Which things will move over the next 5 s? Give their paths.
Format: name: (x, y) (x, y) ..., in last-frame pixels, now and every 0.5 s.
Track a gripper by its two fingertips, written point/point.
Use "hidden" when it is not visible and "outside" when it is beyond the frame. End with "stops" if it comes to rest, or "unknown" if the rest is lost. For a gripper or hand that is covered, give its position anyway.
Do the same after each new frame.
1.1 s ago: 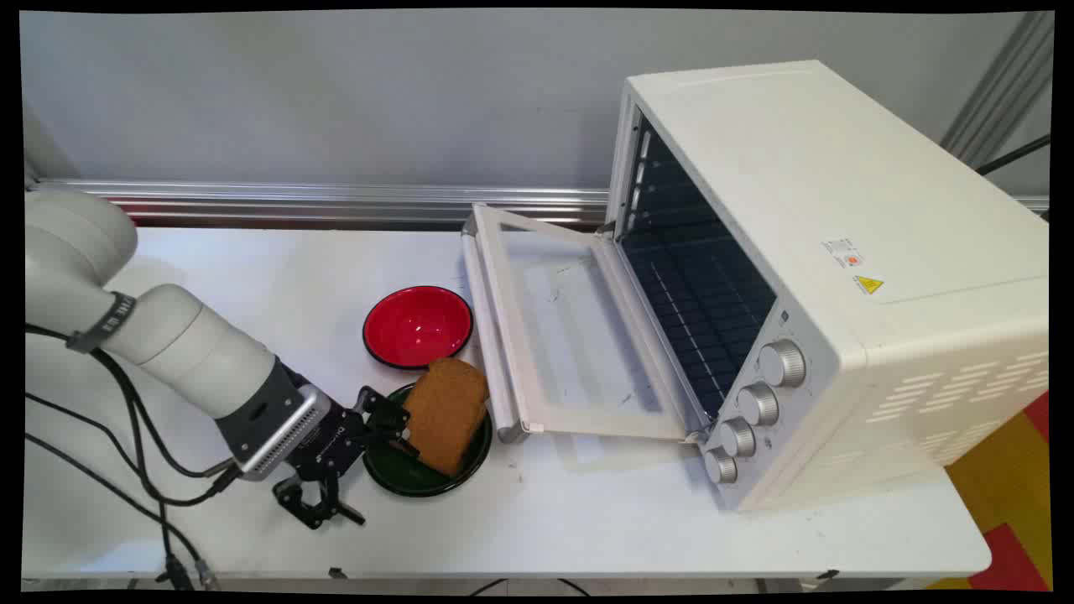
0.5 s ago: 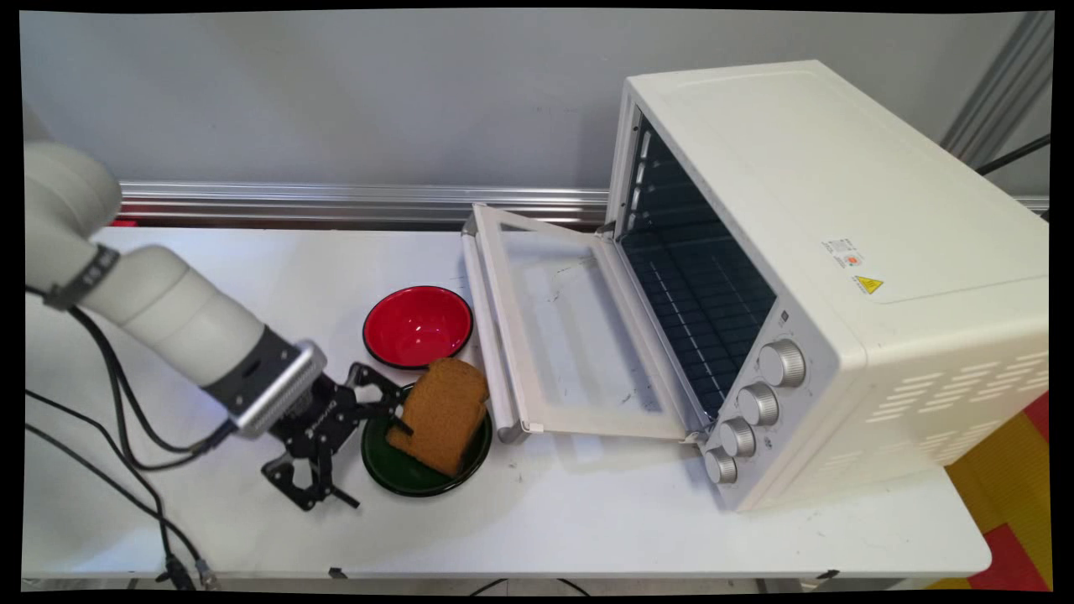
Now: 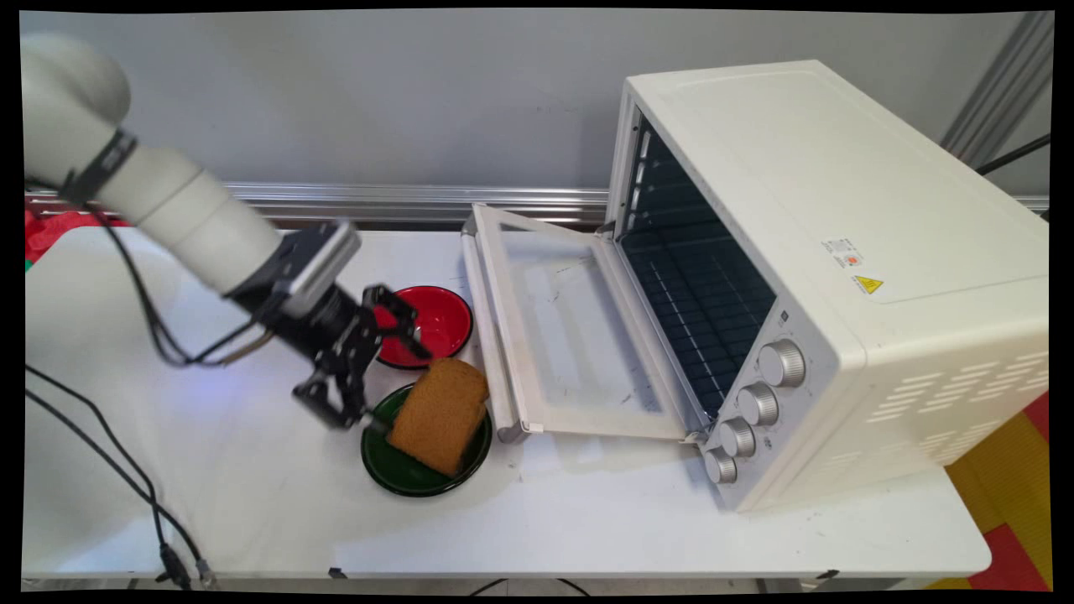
white oven door with glass window: (581, 331) (581, 331) (581, 331) (581, 331) (581, 331) (581, 331) (581, 325) (582, 317) (584, 309) (611, 295) (647, 279)
black robot gripper: (388, 431)/(430, 357) (407, 372)/(430, 310) (426, 312)/(431, 263) (432, 304)/(437, 287) (436, 309)/(441, 301) (450, 321)/(455, 313) (469, 320)/(473, 312) (489, 312)/(492, 304) (510, 304)/(512, 296) (532, 288)/(534, 279) (554, 268)/(558, 258)

